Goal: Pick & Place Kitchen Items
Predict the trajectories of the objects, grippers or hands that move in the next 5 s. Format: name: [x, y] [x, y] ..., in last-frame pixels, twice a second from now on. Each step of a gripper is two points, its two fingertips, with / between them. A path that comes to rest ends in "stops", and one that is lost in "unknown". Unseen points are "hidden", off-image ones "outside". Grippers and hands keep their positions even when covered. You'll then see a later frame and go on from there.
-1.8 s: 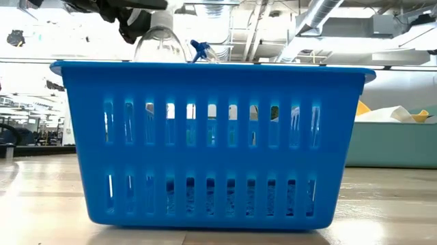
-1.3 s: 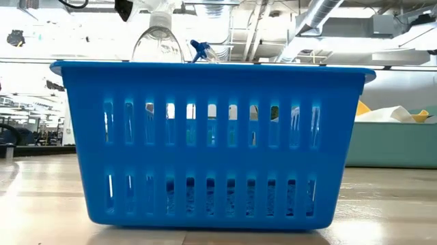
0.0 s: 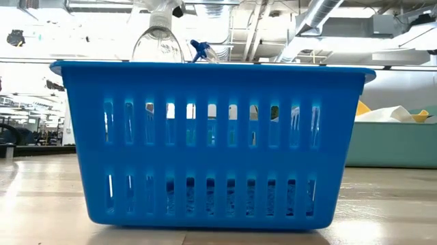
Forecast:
clear spray bottle: [156, 80] [156, 80] [156, 78] [156, 77] [155, 73] [169, 60] [183, 47] [198, 48] [202, 65] [200, 89] [198, 104]
black robot gripper: [154, 0]/[180, 15] [157, 3]/[175, 14] [160, 5]/[174, 10] [159, 3]/[174, 9] [158, 0]/[172, 5] outside outside outside [194, 11]/[197, 10] [206, 39]/[194, 35] [208, 56]/[196, 53]

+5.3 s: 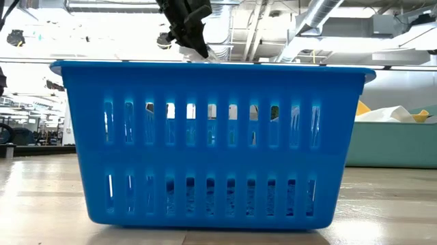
black robot gripper: [207, 58]/[195, 54] [206, 58]/[198, 58] [202, 54]/[204, 54] outside outside [147, 5]/[139, 3] [140, 0]/[131, 0] [139, 0]/[130, 0] [143, 26]/[135, 20] [126, 85]/[113, 85] [131, 108]/[116, 106]

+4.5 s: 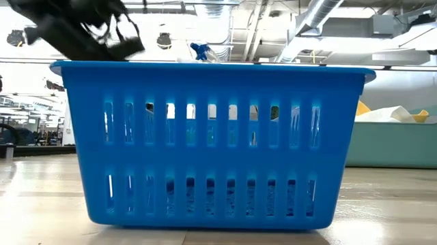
blue sponge: hidden hidden hidden hidden hidden hidden hidden [115, 102] [137, 15] [206, 2] [213, 17]
black robot gripper: [126, 85]/[113, 85] [131, 108]/[116, 106] [136, 130]/[120, 127] [139, 150]/[123, 146] [133, 153]/[123, 150] [120, 137]/[112, 135] [101, 121]/[93, 120] [113, 85]/[102, 85] [130, 0]/[119, 0] outside outside

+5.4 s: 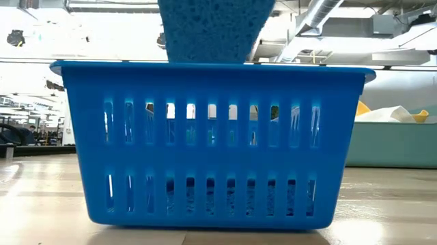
blue sponge: [215, 31] [222, 46] [227, 71] [226, 81] [225, 91] [222, 100] [219, 111] [214, 135] [210, 140] stops
blue plastic basket: [212, 143] [212, 143] [212, 143] [212, 143] [212, 143] [212, 143] [210, 143] [199, 141] [195, 141] [194, 142] [199, 142]
black robot gripper: outside outside [174, 58]/[179, 31] [178, 64]/[186, 41] [180, 69]/[191, 50] [177, 76]/[192, 57] [173, 82]/[194, 62] [168, 83]/[200, 60] [122, 115]/[154, 92] [81, 118]/[118, 121] [70, 84]/[115, 129]

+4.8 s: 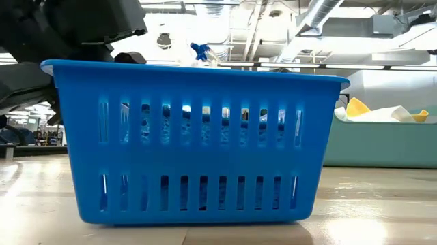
blue sponge: [208, 141] [216, 144] [223, 147] stops
blue plastic basket: [194, 142] [207, 142] [221, 142] stops
black robot gripper: [68, 85]/[116, 129] [73, 83]/[114, 129] [78, 82]/[113, 129] [85, 108]/[102, 78] [14, 77]/[28, 53] outside outside outside outside outside outside

